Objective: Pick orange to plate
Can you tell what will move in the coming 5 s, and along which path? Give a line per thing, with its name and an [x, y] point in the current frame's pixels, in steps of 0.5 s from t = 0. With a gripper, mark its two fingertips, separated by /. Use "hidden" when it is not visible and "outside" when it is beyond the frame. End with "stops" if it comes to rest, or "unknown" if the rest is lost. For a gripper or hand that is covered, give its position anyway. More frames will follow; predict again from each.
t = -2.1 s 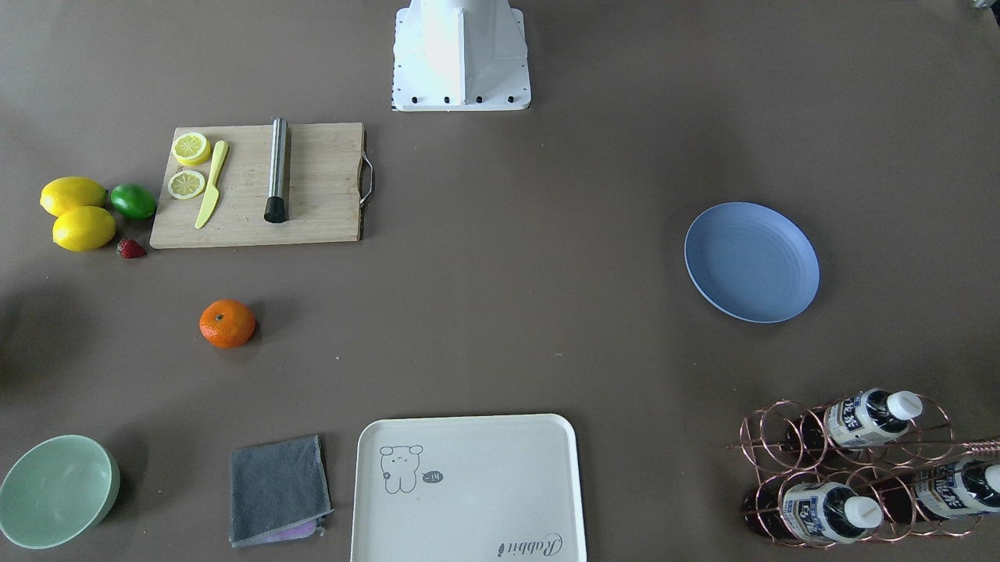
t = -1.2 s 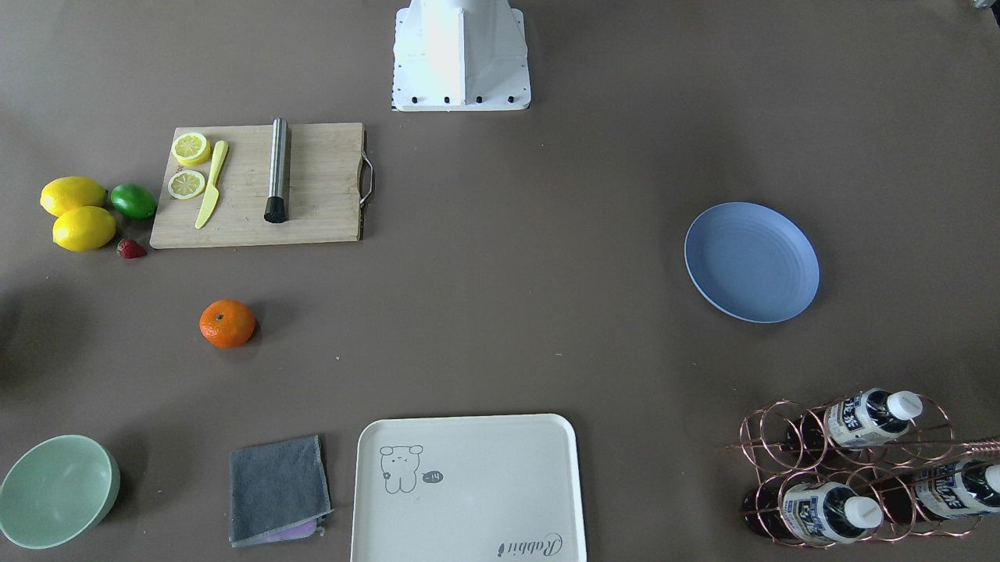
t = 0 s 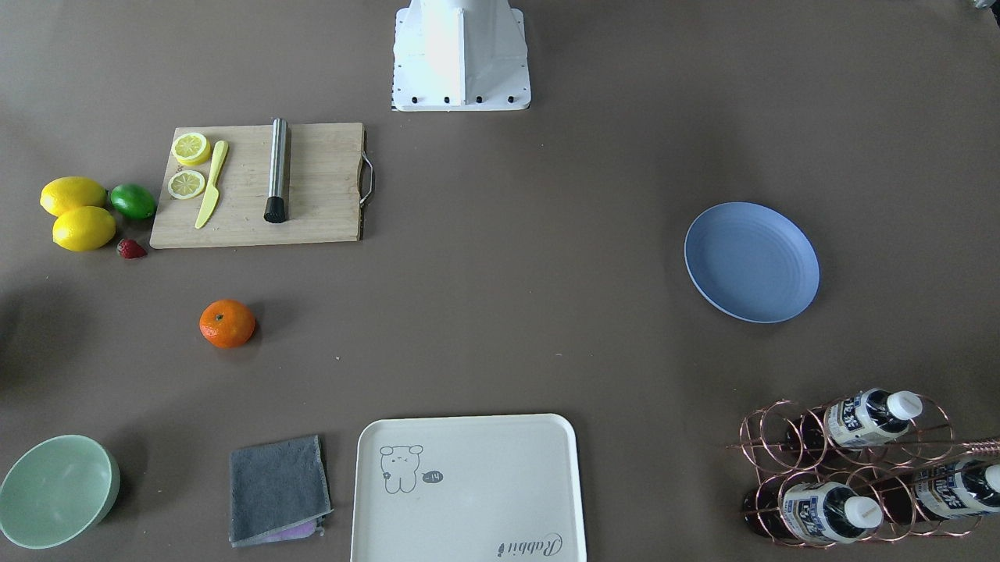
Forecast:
robot's left gripper: outside outside outside outside outside outside outside outside outside outside [941, 257]/[892, 256]

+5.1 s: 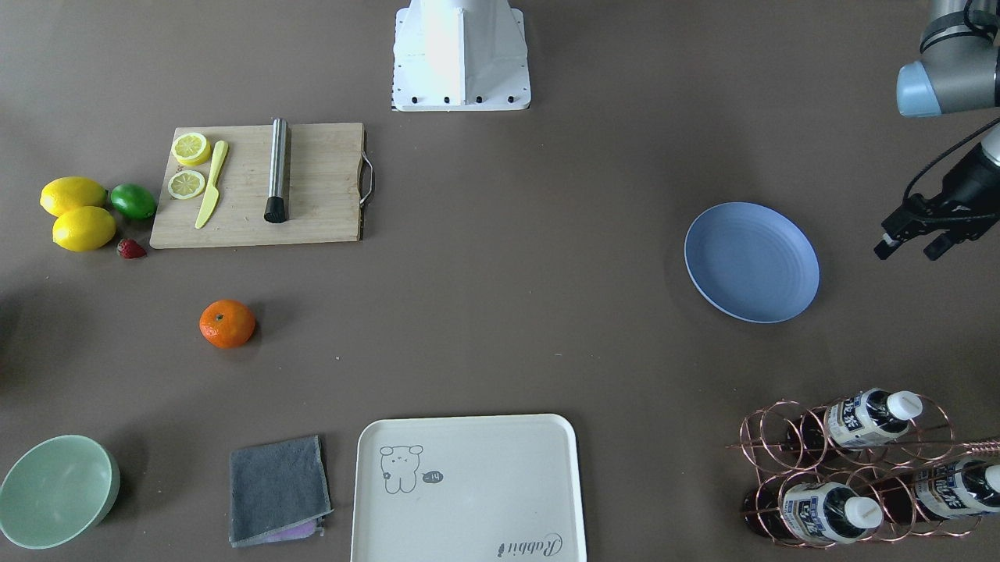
blue plate: [752, 262] [752, 262] [751, 263] [738, 266] [727, 271] [715, 284] [627, 279] [531, 263] [464, 253] stops
robot's left gripper: [920, 259]/[873, 258] [845, 265]/[803, 263] [836, 267]/[800, 264] [806, 272]/[803, 271] [793, 269]/[791, 269] [786, 281]/[785, 281] [691, 268]/[689, 268] [565, 244]/[563, 245] [527, 233]/[525, 233] [539, 236]/[525, 238] [565, 237]/[518, 243]
robot's right gripper: outside outside outside outside outside outside outside [104, 292]/[38, 294] [158, 293]/[94, 295] [181, 295]/[118, 296] [225, 302]/[162, 303]

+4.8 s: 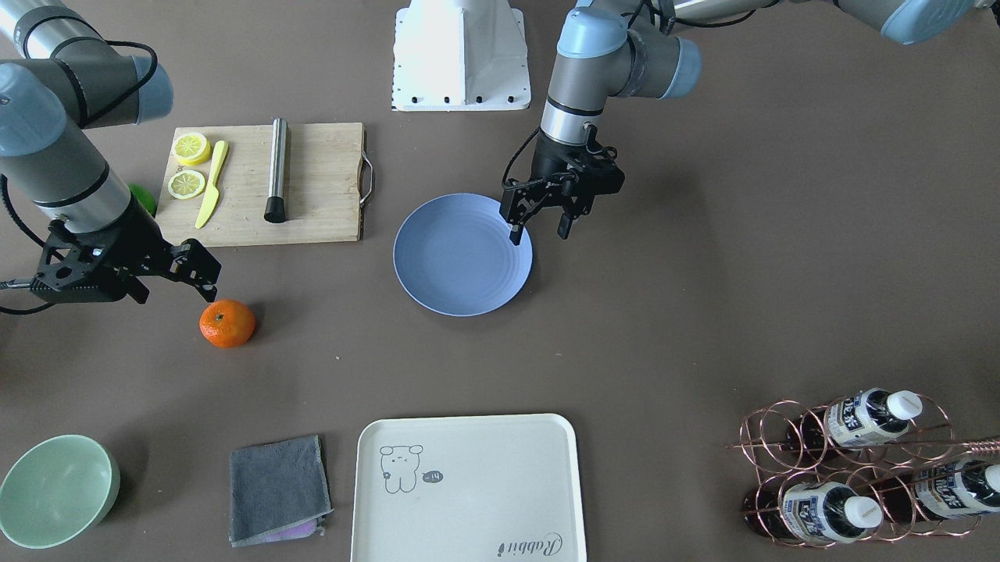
orange: [227, 323] [227, 323] [242, 318] [265, 310] [289, 302] [405, 251] [454, 235] [456, 246] [458, 256] stops
robot's left gripper: [559, 237]/[518, 243] [568, 238]/[519, 244] [569, 239]/[521, 245] [570, 239]/[522, 246] [595, 252]/[545, 257] [692, 269]/[635, 269] [732, 280]/[674, 282] [738, 285]/[680, 288] [736, 287]/[678, 291] stops
robot's right gripper: [209, 298]/[146, 300] [239, 307]/[178, 308] [247, 326]/[188, 329] [256, 332]/[211, 333] [308, 313]/[261, 313] [429, 256]/[384, 258] [483, 243]/[440, 245] [485, 255]/[443, 257] [482, 262]/[439, 263] [504, 255]/[449, 257] [476, 235]/[410, 237]

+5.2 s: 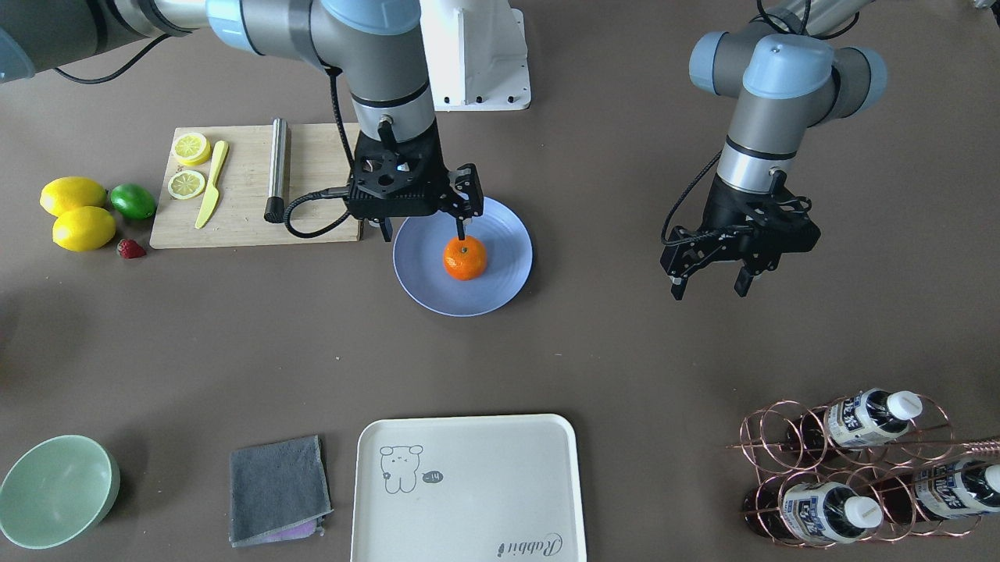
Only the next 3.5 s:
robot's left gripper: [751, 298]/[691, 302] [833, 299]/[772, 305] outside/[975, 265] outside outside outside outside outside
robot's right gripper: [423, 246]/[353, 248] [184, 291]/[99, 299] outside outside outside outside outside outside

